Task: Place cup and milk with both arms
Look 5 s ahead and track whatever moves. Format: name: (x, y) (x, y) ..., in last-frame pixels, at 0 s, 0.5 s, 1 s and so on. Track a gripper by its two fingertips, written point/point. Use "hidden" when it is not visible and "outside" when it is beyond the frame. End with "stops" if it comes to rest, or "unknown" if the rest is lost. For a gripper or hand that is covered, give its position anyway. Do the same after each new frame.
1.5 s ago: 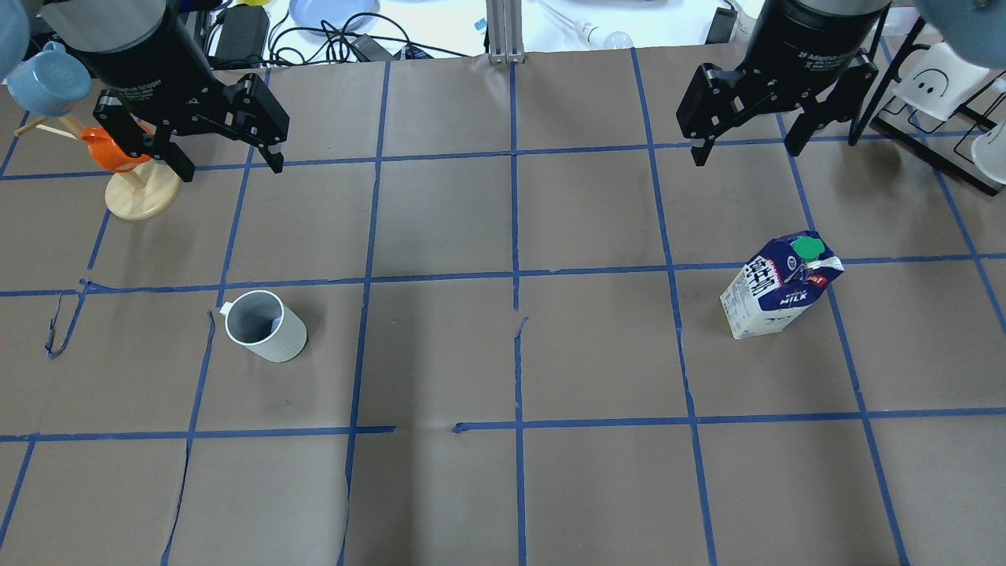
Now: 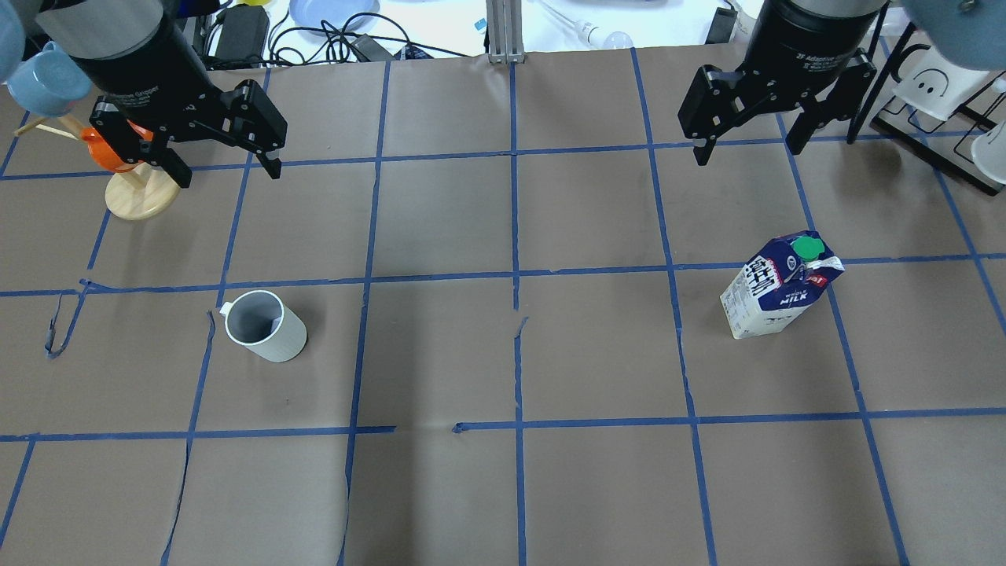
white mug: (266, 325) (266, 325) (266, 325) (266, 325) (266, 325) (266, 325) (266, 325) (266, 325) (266, 325) (266, 325) (286, 274)
robot's left gripper: (191, 182)/(273, 172) (193, 190)/(275, 180) (194, 194)/(276, 184) (195, 197)/(276, 187) (174, 204)/(254, 191) (151, 250)/(221, 229) (159, 298)/(222, 272) (182, 327)/(242, 300) (199, 340)/(255, 313) (221, 340)/(251, 325) (235, 301)/(238, 300)
robot's right gripper: (702, 158)/(787, 149) (702, 158)/(787, 149) (702, 159)/(787, 149) (702, 159)/(787, 149) (702, 160)/(787, 151) (702, 160)/(787, 151) (702, 160)/(786, 151) (702, 160)/(787, 151) (731, 170)/(812, 155) (763, 219)/(832, 205) (758, 262)/(821, 250)

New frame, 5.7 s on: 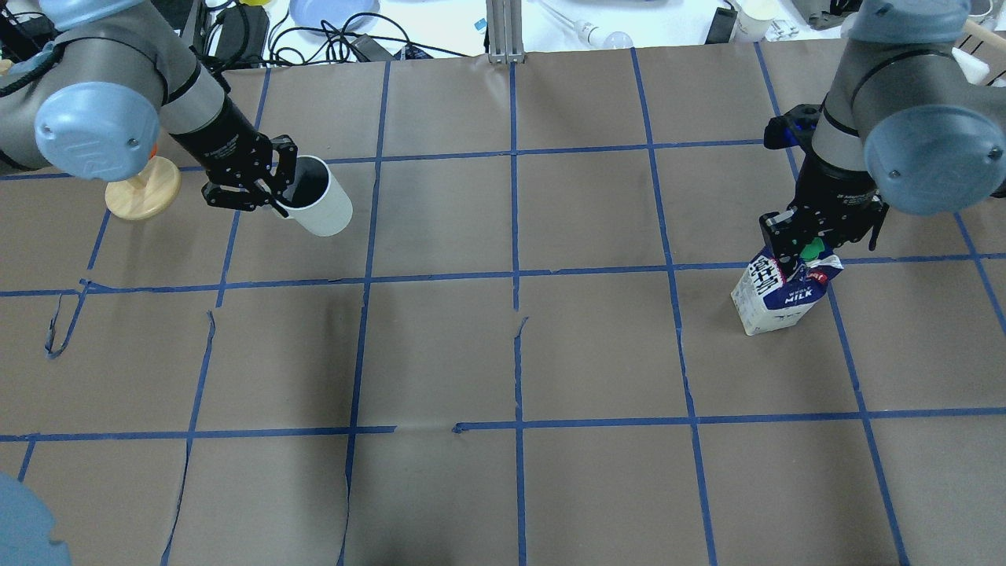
white mug: (316, 195) (355, 180) (444, 174) (489, 195) (508, 218) stops
blue and white milk carton: (783, 286) (785, 273) (776, 225) (746, 184) (704, 152) (663, 163) (627, 178) (591, 196) (568, 211) (575, 214) (575, 214)
robot's left gripper: (284, 213)/(287, 211) (357, 188)/(360, 186) (434, 189)/(437, 187) (480, 210)/(483, 208) (485, 228)/(487, 227) (463, 224)/(492, 205) (383, 177)/(440, 152) (311, 154)/(376, 134) (256, 152)/(325, 128) (221, 184)/(297, 169) (205, 183)/(284, 168)
robot's right gripper: (785, 269)/(814, 263) (791, 244)/(817, 239) (777, 195)/(804, 191) (754, 143)/(780, 140) (701, 129)/(726, 127) (641, 147)/(666, 146) (567, 178)/(592, 178) (555, 188)/(579, 188) (558, 197)/(582, 197) (557, 178)/(605, 176) (586, 118)/(662, 118)

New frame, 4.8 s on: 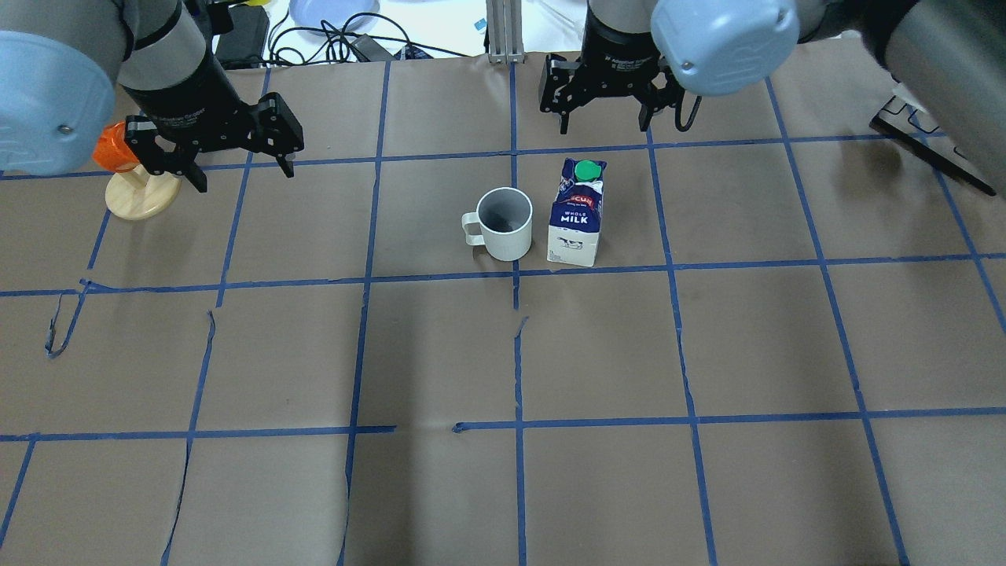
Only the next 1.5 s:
robot's right gripper: (566, 132)/(638, 130) (659, 115)/(744, 116) (696, 160)/(784, 155) (695, 159)/(782, 153)

